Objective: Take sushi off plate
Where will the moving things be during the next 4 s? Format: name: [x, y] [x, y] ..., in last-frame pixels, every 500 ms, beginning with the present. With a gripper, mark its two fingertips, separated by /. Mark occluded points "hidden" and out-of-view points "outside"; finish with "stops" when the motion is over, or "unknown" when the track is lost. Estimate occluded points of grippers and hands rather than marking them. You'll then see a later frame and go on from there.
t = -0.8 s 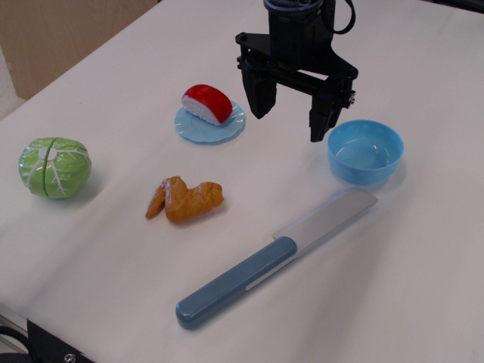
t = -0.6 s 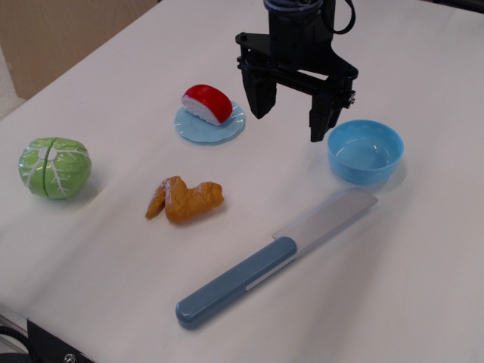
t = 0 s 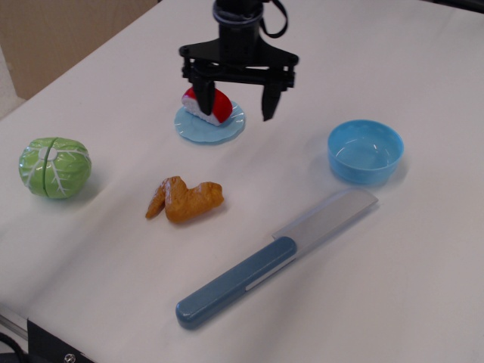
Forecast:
red and white toy sushi: [207, 104] [207, 104] [207, 104] [207, 104] [207, 106] [212, 108] [240, 112] [262, 135] [269, 157]
black robot gripper: [206, 114]/[267, 119] [186, 102]/[239, 94] [184, 101]/[229, 87] [177, 113]/[216, 93] [181, 122]/[217, 101] [194, 127]/[228, 108] [222, 130]/[256, 111] [242, 150]/[276, 133] [246, 171]/[285, 156]

